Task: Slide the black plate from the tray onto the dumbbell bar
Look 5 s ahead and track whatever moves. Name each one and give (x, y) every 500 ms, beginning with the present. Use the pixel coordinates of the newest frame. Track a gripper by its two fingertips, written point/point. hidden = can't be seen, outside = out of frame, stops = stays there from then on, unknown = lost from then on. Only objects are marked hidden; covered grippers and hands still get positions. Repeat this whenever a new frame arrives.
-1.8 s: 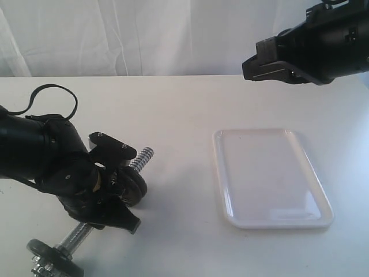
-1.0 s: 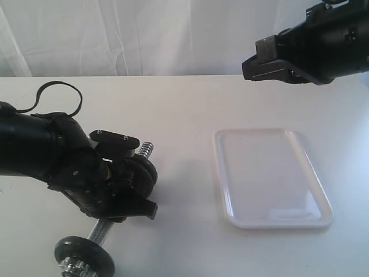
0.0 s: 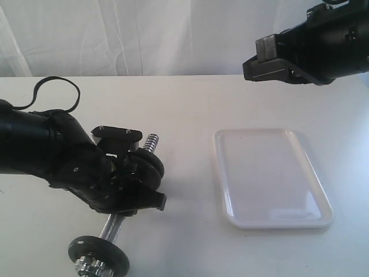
dumbbell with black plates: (122, 208) (140, 197) (159, 187) (172, 181) (170, 184) (169, 184) (169, 184) (175, 184) (179, 183) (176, 184) (168, 185)
robot's left gripper: (120, 202)/(140, 204) (132, 193)/(151, 192) (150, 182)/(168, 179) (175, 163)/(191, 159) (172, 165)/(188, 160) (168, 168)/(185, 163) (169, 168)/(185, 163) (167, 163)/(189, 156) (167, 166)/(189, 160) (166, 167)/(188, 162) (152, 162)/(181, 159)

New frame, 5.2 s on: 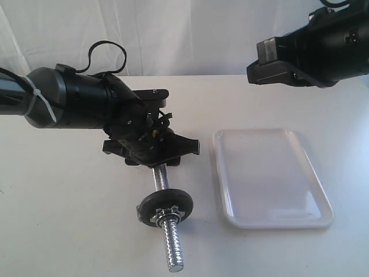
robot's left gripper: (151, 162)/(180, 160) (150, 163)/(179, 161) (143, 158)/(173, 159) (118, 121)/(145, 125) outside outside outside outside outside outside outside

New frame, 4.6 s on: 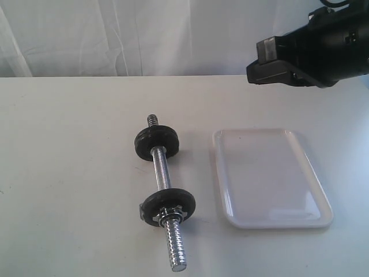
robot's right gripper: (249, 75)/(249, 75) (249, 75)/(249, 75) (249, 75)/(249, 75) (249, 75)/(249, 75) outside outside outside (350, 234)/(350, 234) outside outside outside

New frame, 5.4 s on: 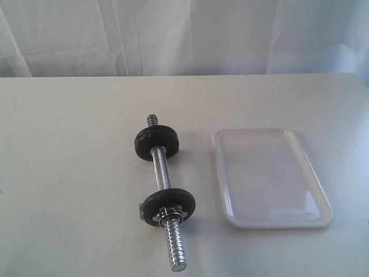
robot's right gripper: outside (368, 229)/(368, 229) (368, 229)/(368, 229) outside outside outside outside outside stops

